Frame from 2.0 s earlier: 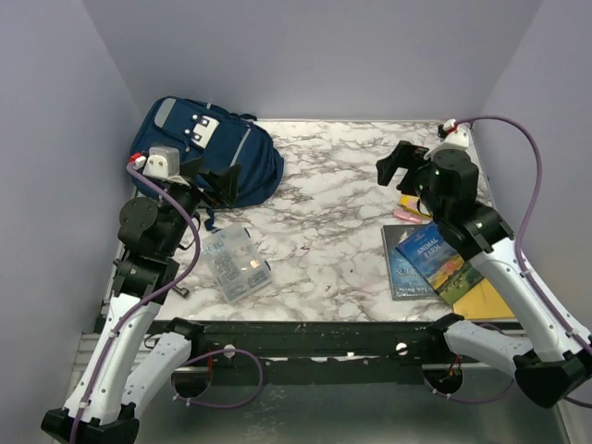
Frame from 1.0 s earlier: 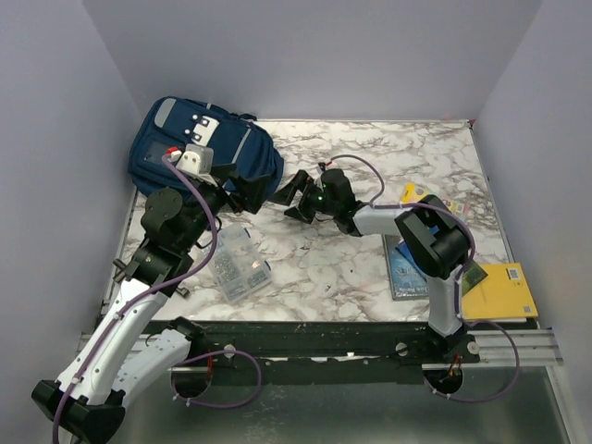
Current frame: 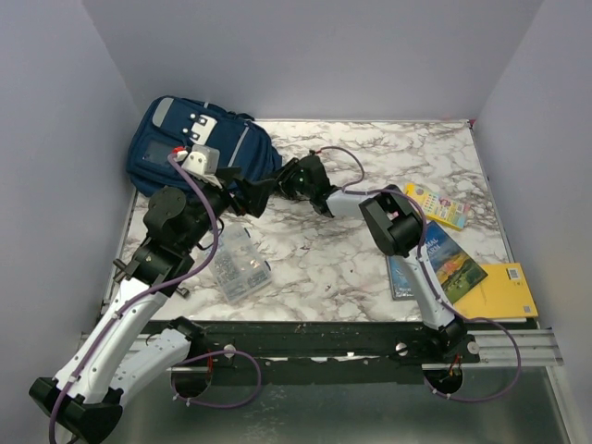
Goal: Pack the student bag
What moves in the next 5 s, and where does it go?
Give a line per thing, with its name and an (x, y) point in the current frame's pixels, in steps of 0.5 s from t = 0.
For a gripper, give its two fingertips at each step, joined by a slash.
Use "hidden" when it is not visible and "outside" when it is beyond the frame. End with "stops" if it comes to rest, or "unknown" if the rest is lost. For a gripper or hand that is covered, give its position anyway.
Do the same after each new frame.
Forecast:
navy blue backpack: (204, 153) (237, 151) (293, 158) (306, 179) (308, 183) (306, 183) (303, 183) (301, 183) (301, 186) stops
robot's left gripper: (243, 168)/(274, 179) (246, 169)/(277, 180) (252, 169)/(282, 179) (273, 178)/(300, 184) (285, 191)/(311, 195) (291, 195)/(317, 201) (293, 198)/(320, 204) (295, 198)/(321, 204) (301, 209)/(326, 211) (300, 223)/(322, 216) (301, 225)/(322, 217)
robot's right gripper: (263, 180)/(269, 186) (290, 179)/(290, 179) (354, 192)/(354, 192) (327, 243)/(337, 248) (355, 209)/(376, 214) (358, 173)/(365, 177) (356, 175)/(363, 180) (351, 178)/(355, 182) (357, 185)/(357, 185) (362, 193)/(362, 193) (364, 220)/(364, 220)

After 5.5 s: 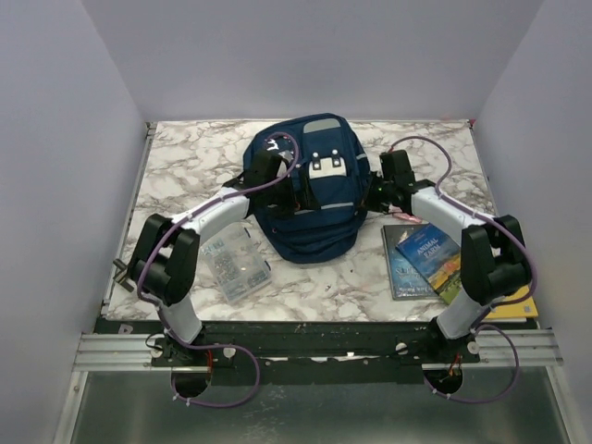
navy blue backpack: (307, 186) (300, 182) (300, 182) (298, 185) (297, 188) (296, 190) stops
robot's left gripper: (295, 215)/(319, 208) (315, 209)/(339, 221) (324, 211)/(338, 218) (339, 207)/(339, 207) (338, 213)/(338, 213) (335, 210)/(335, 210) (338, 210)/(338, 210) (338, 211)/(338, 211) (338, 213)/(338, 213) (334, 213)/(341, 213) (269, 207)/(287, 195)
robot's right gripper: (357, 206)/(357, 206) (351, 201)/(351, 201) (352, 200)/(352, 200) (352, 229)/(352, 229) (362, 197)/(363, 197) (353, 207)/(370, 192) (349, 211)/(356, 196) (349, 214)/(350, 210) (340, 220)/(340, 220) (340, 222)/(340, 222) (350, 221)/(350, 221)

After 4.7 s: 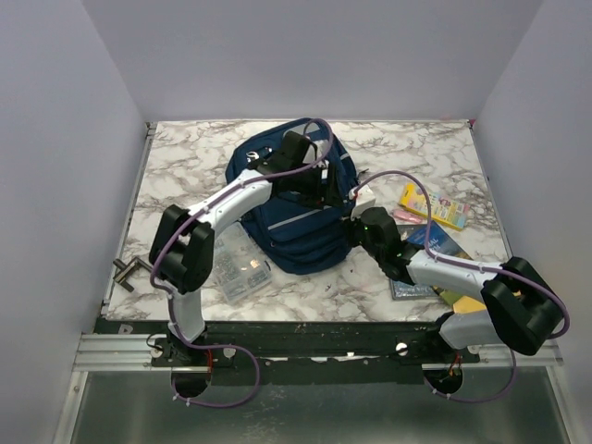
navy blue backpack: (296, 194) (299, 194) (304, 194) (313, 196) (319, 198) (320, 198) (320, 197) (319, 194) stops
robot's left gripper: (324, 207)/(343, 205) (262, 218)/(277, 204) (282, 222)/(285, 219) (291, 223)/(291, 223) (293, 222)/(297, 217) (288, 212)/(301, 203) (302, 212)/(321, 214) (295, 209)/(320, 218) (290, 224)/(312, 239) (300, 232)/(312, 241) (305, 231)/(314, 238)
robot's right gripper: (343, 223)/(343, 223) (351, 221)/(351, 221) (345, 229)/(345, 229) (292, 253)/(292, 253) (284, 242)/(300, 243) (340, 229)/(352, 241) (343, 220)/(350, 234) (345, 221)/(345, 221) (348, 203)/(348, 203) stops

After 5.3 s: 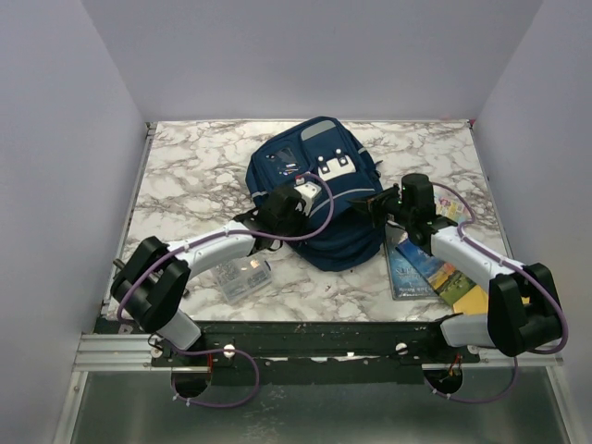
robot's left gripper: (302, 230)/(304, 231) (286, 226)/(303, 233) (305, 186)/(334, 202) (320, 202)/(343, 219) (329, 207)/(329, 207) (329, 208)/(329, 208) (331, 211)/(331, 211) (331, 213)/(336, 216) (339, 206)/(356, 217) (327, 194)/(346, 206) (332, 200)/(350, 212)
robot's right gripper: (349, 202)/(349, 202) (349, 200)/(349, 200) (349, 198)/(349, 198) (349, 198)/(349, 198) (343, 192)/(347, 202) (408, 186)/(421, 202) (438, 200)/(448, 220) (452, 209)/(466, 230) (448, 188)/(465, 210) (424, 187)/(453, 196) (407, 186)/(434, 193)

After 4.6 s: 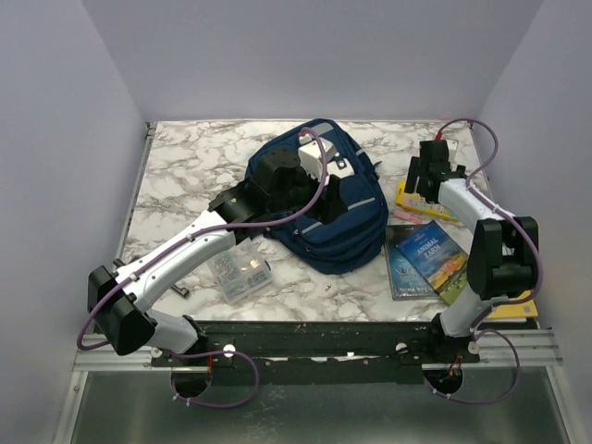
robot's left gripper: (328, 196)/(347, 208) (332, 201)/(351, 212) (333, 204)/(351, 213) (334, 204)/(351, 213) (335, 205)/(352, 214) (336, 206)/(353, 214) (337, 206)/(353, 214) (337, 206)/(353, 214) (338, 209)/(355, 217) (333, 220)/(352, 235) (329, 221)/(340, 232)
robot's right gripper: (418, 190)/(448, 196) (403, 191)/(430, 197) (398, 195)/(422, 198) (401, 195)/(421, 195) (404, 196)/(418, 195) (407, 196)/(414, 195) (409, 196)/(411, 196) (415, 190)/(415, 190) (427, 182)/(427, 182) (439, 184)/(439, 184) (447, 183)/(447, 183)

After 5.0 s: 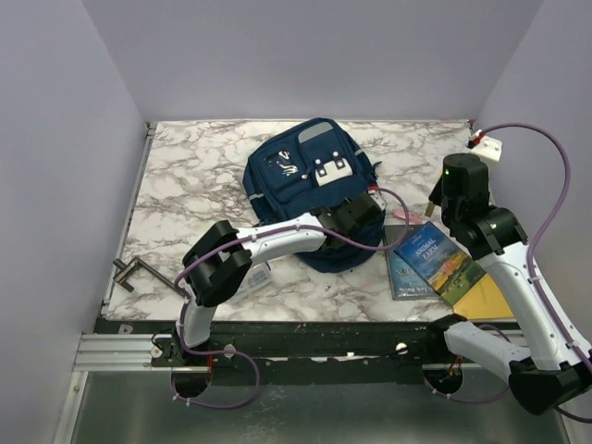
navy blue backpack: (315, 192) (316, 196) (317, 200) (318, 204) (317, 205) stops
yellow crayon box: (437, 194) (407, 198) (374, 208) (341, 218) (336, 219) stops
robot's left gripper: (331, 222)/(337, 229) (329, 206)/(329, 206) (326, 199)/(326, 199) (326, 197)/(326, 197) (324, 200)/(324, 200) (326, 201)/(326, 201) (329, 202)/(329, 202) (329, 202)/(329, 202) (329, 201)/(329, 201) (331, 203)/(331, 203) (333, 208)/(333, 208)
robot's right gripper: (445, 183)/(445, 183) (423, 186)/(423, 186) (370, 183)/(370, 183) (352, 202)/(352, 202) (368, 208)/(368, 208) (364, 213)/(366, 214) (369, 200)/(389, 206) (351, 231)/(360, 233) (333, 213)/(339, 215) (352, 216)/(365, 219) (326, 240)/(340, 242)

